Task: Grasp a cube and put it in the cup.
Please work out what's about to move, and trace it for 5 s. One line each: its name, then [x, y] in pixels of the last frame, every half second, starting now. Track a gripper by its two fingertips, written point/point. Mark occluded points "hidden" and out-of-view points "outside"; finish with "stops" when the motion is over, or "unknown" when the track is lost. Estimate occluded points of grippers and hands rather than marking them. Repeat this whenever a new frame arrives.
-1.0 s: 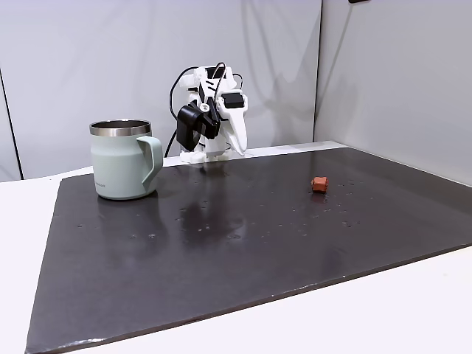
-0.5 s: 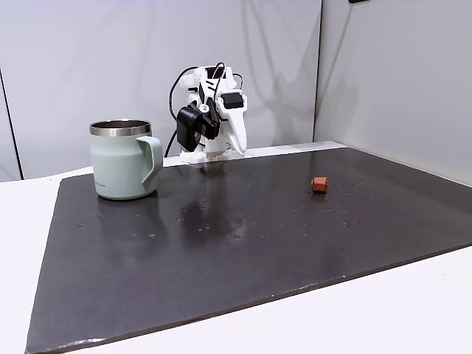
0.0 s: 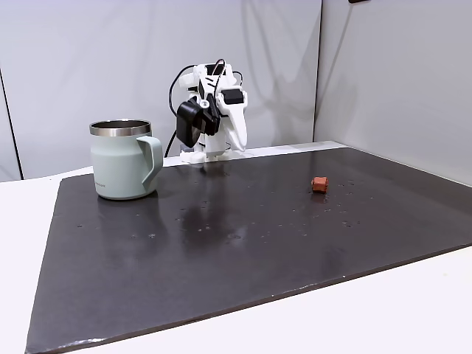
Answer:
gripper: [241, 151]/[241, 151] [259, 116]/[259, 116] [281, 127]/[281, 127] [299, 142]/[299, 142] [317, 149]/[317, 149] [321, 154]/[321, 154] [315, 161]/[330, 161] [314, 173]/[331, 175] [311, 184]/[329, 189] [312, 189]/[330, 195] [316, 189]/[329, 192]

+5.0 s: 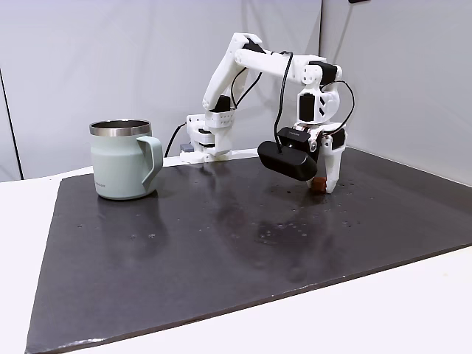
small red cube: [319, 184] [313, 185] [311, 167] [311, 145] [288, 120] [233, 93] [180, 74] [133, 70] [110, 82] [114, 100] hidden
gripper: [316, 189]/[329, 192] [316, 189]/[323, 190] [320, 177]/[327, 178] [320, 148]/[327, 147] [304, 131]/[310, 130] [251, 100]/[253, 97] [186, 80]/[184, 76] [128, 73]/[125, 70] [116, 94]/[113, 92] [122, 109]/[119, 109] [123, 111]/[113, 110]

